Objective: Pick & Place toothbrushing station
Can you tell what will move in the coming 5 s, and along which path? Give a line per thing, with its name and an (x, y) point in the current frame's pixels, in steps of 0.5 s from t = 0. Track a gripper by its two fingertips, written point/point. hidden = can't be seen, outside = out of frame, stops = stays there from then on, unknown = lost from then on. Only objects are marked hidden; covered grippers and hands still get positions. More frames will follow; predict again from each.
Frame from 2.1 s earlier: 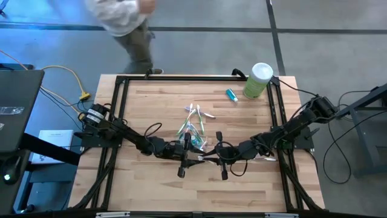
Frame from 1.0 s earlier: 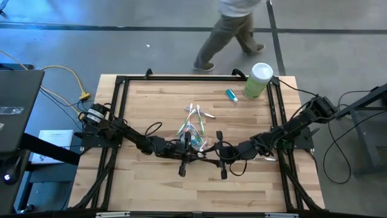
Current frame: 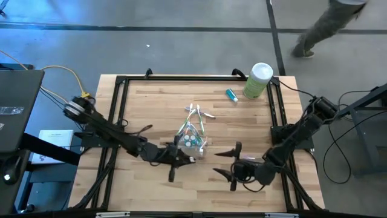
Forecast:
white and lilac toothbrush: (195, 159) (179, 156) (175, 143) (177, 137) (177, 138) (177, 139) (177, 139) (178, 138) (179, 136) stops
robot's left gripper: (196, 161)/(196, 161) (179, 155)/(179, 156) (175, 134)/(175, 134) (177, 132)/(177, 132) (176, 132)/(176, 133) (176, 135)/(176, 135) (176, 136)/(176, 136) (176, 136)/(176, 137) (176, 135)/(178, 139) (172, 136)/(173, 140) (171, 154)/(172, 159)
robot's right gripper: (213, 168)/(215, 155) (217, 170)/(219, 157) (214, 170)/(215, 157) (214, 169)/(215, 156) (214, 169)/(215, 156) (214, 169)/(215, 156) (214, 167)/(214, 155) (213, 166)/(214, 154) (213, 166)/(214, 154) (219, 155)/(222, 144) (229, 150)/(234, 141)

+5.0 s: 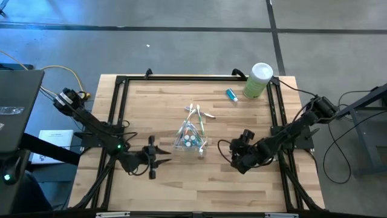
teal toothpaste tube: (232, 95) (232, 95) (232, 95) (232, 95) (232, 95) hidden hidden hidden hidden hidden (222, 111)
robot's right gripper: (229, 150)/(234, 141) (244, 157)/(248, 148) (234, 138)/(241, 130) (231, 115)/(239, 109) (229, 105)/(237, 101) (231, 101)/(239, 97) (231, 100)/(239, 96) (230, 101)/(238, 97) (234, 102)/(236, 101) (234, 102)/(237, 100) (226, 115)/(227, 112)

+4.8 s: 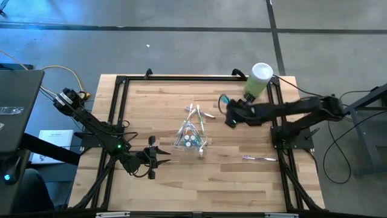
teal toothpaste tube: (227, 102) (214, 124) (201, 146) (191, 159) (190, 157) (190, 156) (190, 156) (190, 154) (190, 153) stops
robot's left gripper: (171, 154)/(171, 160) (171, 153)/(172, 158) (171, 160)/(171, 165) (177, 155)/(177, 160) (184, 152)/(184, 156) (189, 156)/(188, 161) (189, 151)/(190, 158) stops
robot's right gripper: (232, 105)/(234, 103) (214, 133)/(214, 130) (200, 145)/(199, 144) (197, 153)/(196, 153) (193, 149)/(192, 149) (194, 149)/(192, 149) (194, 148)/(192, 148) (193, 147)/(192, 147) (194, 147)/(192, 147) (195, 149)/(194, 146) (213, 135)/(216, 130)

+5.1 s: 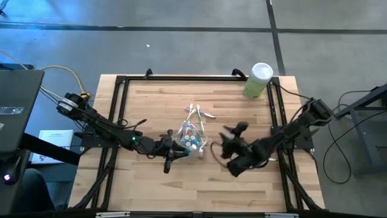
teal toothpaste tube: (189, 151) (187, 149) (187, 149) (188, 149) (188, 149) (188, 150) (189, 150) (190, 146) (192, 141) stops
robot's right gripper: (219, 132)/(222, 126) (223, 132)/(228, 126) (200, 155)/(201, 147) (195, 152)/(194, 145) (189, 153)/(188, 146) (189, 152)/(188, 148) (192, 153)/(191, 149) (194, 147)/(194, 143) (193, 145)/(192, 141) stops

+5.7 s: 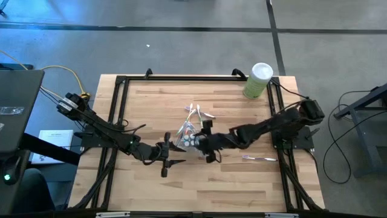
white and purple toothbrush: (259, 158) (259, 158) (259, 158) (259, 158) (259, 158) hidden (213, 145) (210, 146) (205, 146) (205, 143) (207, 141)
robot's right gripper: (194, 145)/(193, 136) (220, 157)/(220, 147) (248, 155)/(252, 148) (250, 161)/(253, 154) (247, 158)/(250, 152) (243, 153)/(243, 152) (216, 150)/(216, 149) (197, 151)/(197, 150) (205, 143)/(205, 142) (204, 138)/(204, 138) (207, 138)/(207, 137)

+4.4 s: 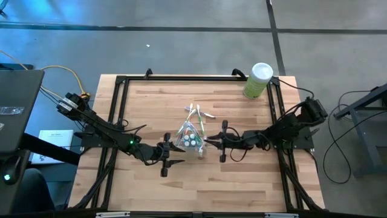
robot's left gripper: (186, 152)/(185, 160) (185, 152)/(185, 161) (185, 152)/(185, 161) (185, 152)/(185, 161) (185, 152)/(185, 160) (185, 151)/(185, 160) (185, 150)/(185, 158) (172, 122)/(175, 129) (172, 110)/(176, 114) (185, 117)/(188, 121) (185, 117)/(188, 121)
robot's right gripper: (204, 140)/(204, 140) (207, 138)/(207, 138) (211, 140)/(211, 139) (214, 141)/(214, 141) (213, 142)/(215, 138) (209, 140)/(211, 132) (208, 142)/(210, 131) (214, 152)/(215, 141) stops

